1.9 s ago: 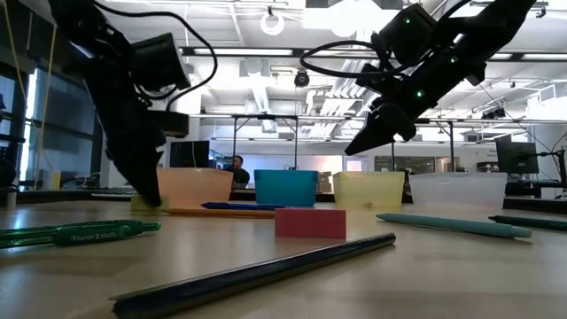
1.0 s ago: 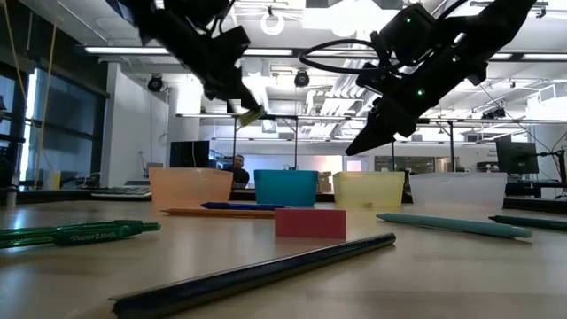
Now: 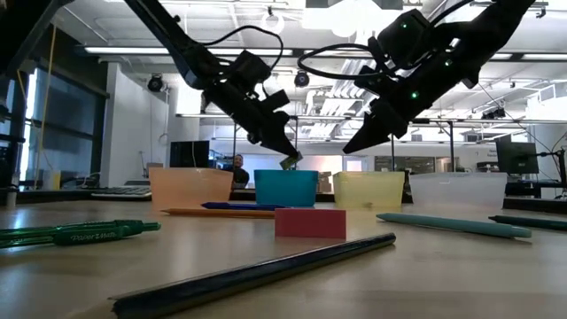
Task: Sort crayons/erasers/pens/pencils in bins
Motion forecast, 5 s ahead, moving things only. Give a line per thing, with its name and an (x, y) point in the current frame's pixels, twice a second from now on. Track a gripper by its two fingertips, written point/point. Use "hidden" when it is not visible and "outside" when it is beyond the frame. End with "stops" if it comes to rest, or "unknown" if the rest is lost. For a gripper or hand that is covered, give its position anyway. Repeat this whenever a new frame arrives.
yellow eraser: (291, 160) (293, 166) (292, 166) (292, 160) (290, 147) (290, 137) (291, 129) (294, 121) (288, 119) (280, 118) (273, 118)
robot's left gripper: (293, 151)/(293, 151) (293, 157)/(293, 157) (294, 157)/(294, 157) (293, 157)/(294, 158) (290, 140)/(292, 141) (290, 125)/(291, 125) (288, 129)/(288, 129) (295, 117)/(295, 117) (301, 110)/(301, 110) (281, 115)/(281, 115) (273, 110)/(274, 110)
robot's right gripper: (344, 152)/(344, 152) (345, 154)/(345, 154) (346, 154)/(346, 154) (347, 156)/(347, 156) (348, 157)/(348, 157) (349, 158)/(349, 158) (350, 159)/(350, 159) (349, 159)/(349, 159) (351, 159)/(351, 159) (355, 144)/(355, 144) (352, 132)/(352, 132)

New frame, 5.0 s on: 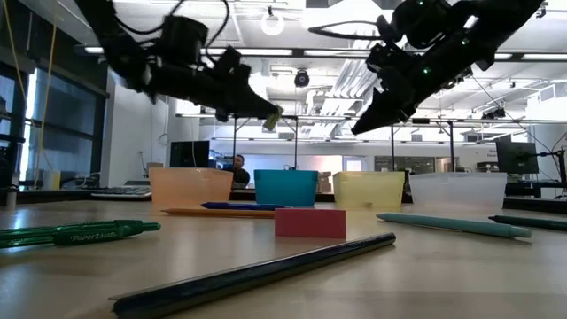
yellow eraser: (273, 118) hidden hidden hidden (283, 161) (286, 160) hidden hidden hidden hidden hidden
robot's left gripper: (273, 110)/(274, 110) (287, 158)/(287, 158) (284, 167)/(286, 167) (284, 154)/(286, 154) (280, 159)/(285, 160) (285, 152)/(288, 151) (286, 152)/(289, 151) (286, 153)/(289, 152) (275, 140)/(275, 140) (251, 131)/(251, 131) (224, 142)/(224, 142)
robot's right gripper: (352, 132)/(352, 132) (352, 133)/(352, 133) (355, 137)/(355, 137) (356, 137)/(356, 137) (356, 137)/(356, 137) (322, 120)/(322, 120) (294, 152)/(294, 152) (298, 157)/(298, 157) (309, 147)/(309, 147) (301, 134)/(301, 134) (340, 135)/(340, 135)

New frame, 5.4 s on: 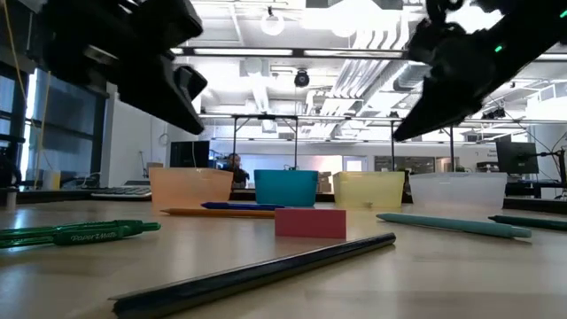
dark green crayon: (533, 222) (533, 222) (533, 222) (527, 222) (492, 203) (377, 104) (297, 23) hidden hidden hidden hidden
robot's left gripper: (202, 132)/(202, 132) (146, 131)/(146, 131) (200, 89)/(200, 89) (232, 96)/(232, 96) (243, 85)/(243, 84) (254, 65)/(253, 61) (265, 20)/(261, 7) outside outside outside outside
robot's right gripper: (394, 139)/(394, 139) (452, 143)/(452, 143) (526, 181)/(528, 182) (553, 233)/(564, 231) (537, 225)/(538, 225) (348, 125)/(348, 125) (296, 22)/(296, 23) outside outside outside (289, 26)/(294, 48)

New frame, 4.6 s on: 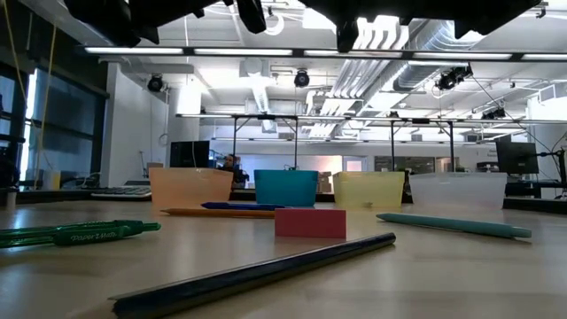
light teal pen: (455, 225) (455, 225) (455, 225) (455, 225) (455, 225) (455, 225) (455, 225) (455, 225) (432, 180) (409, 136) (392, 127)
robot's left gripper: outside outside (223, 100)/(224, 100) (206, 154)/(207, 154) (206, 163)/(209, 163) (213, 153)/(217, 154) (224, 96)/(224, 96) (183, 60)/(183, 60) (167, 53)/(167, 53) stops
robot's right gripper: outside (293, 42)/(297, 61) (315, 105)/(318, 107) (317, 105)/(317, 105) (325, 107)/(325, 107) (380, 155)/(380, 155) (422, 174)/(427, 178) (417, 196)/(427, 196) (430, 227)/(438, 224) (417, 166)/(418, 165) (381, 128)/(381, 128)

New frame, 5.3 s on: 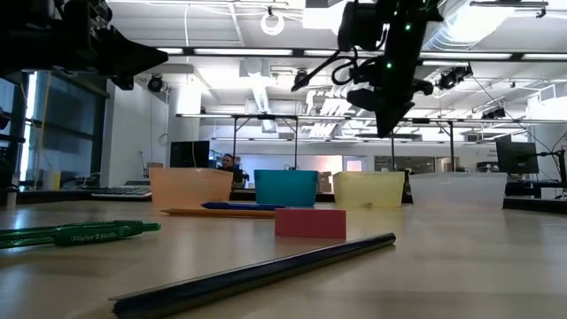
light teal pen: (383, 136) (381, 159) hidden hidden hidden hidden hidden hidden hidden hidden hidden
robot's left gripper: (168, 57)/(168, 57) (168, 57)/(168, 57) (168, 57)/(168, 57) (168, 57)/(168, 57) (168, 46)/(168, 46) (170, 50)/(170, 50) (170, 50)/(170, 50) (170, 55)/(170, 54) (170, 66)/(170, 66) stops
robot's right gripper: (382, 136)/(382, 136) (374, 159)/(374, 159) (367, 181)/(367, 181) (361, 186)/(367, 186) (343, 135)/(345, 136) (375, 136)/(375, 136) (485, 121)/(485, 121) outside outside outside outside

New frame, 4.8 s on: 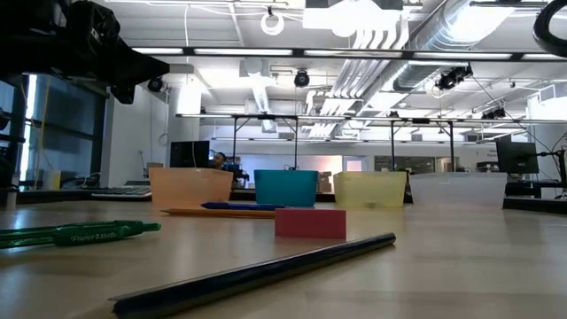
black pencil: hidden hidden (480, 116) (466, 126) (454, 150) hidden hidden hidden hidden hidden hidden
robot's left gripper: (169, 69)/(169, 69) (169, 69)/(169, 69) (169, 69)/(169, 69) (169, 69)/(169, 69) (170, 62)/(170, 62) (170, 50)/(169, 50) (170, 50)/(169, 50) (169, 49)/(169, 49) (168, 49)/(168, 49) (183, 52)/(183, 52) (183, 50)/(183, 50)
robot's right gripper: outside outside (542, 136)/(543, 135) (450, 118)/(451, 118) (452, 158)/(453, 157) (447, 174)/(448, 173) (454, 186)/(455, 185) (451, 185)/(456, 182) (397, 134)/(397, 134) (377, 88)/(377, 88) (379, 99)/(379, 100)

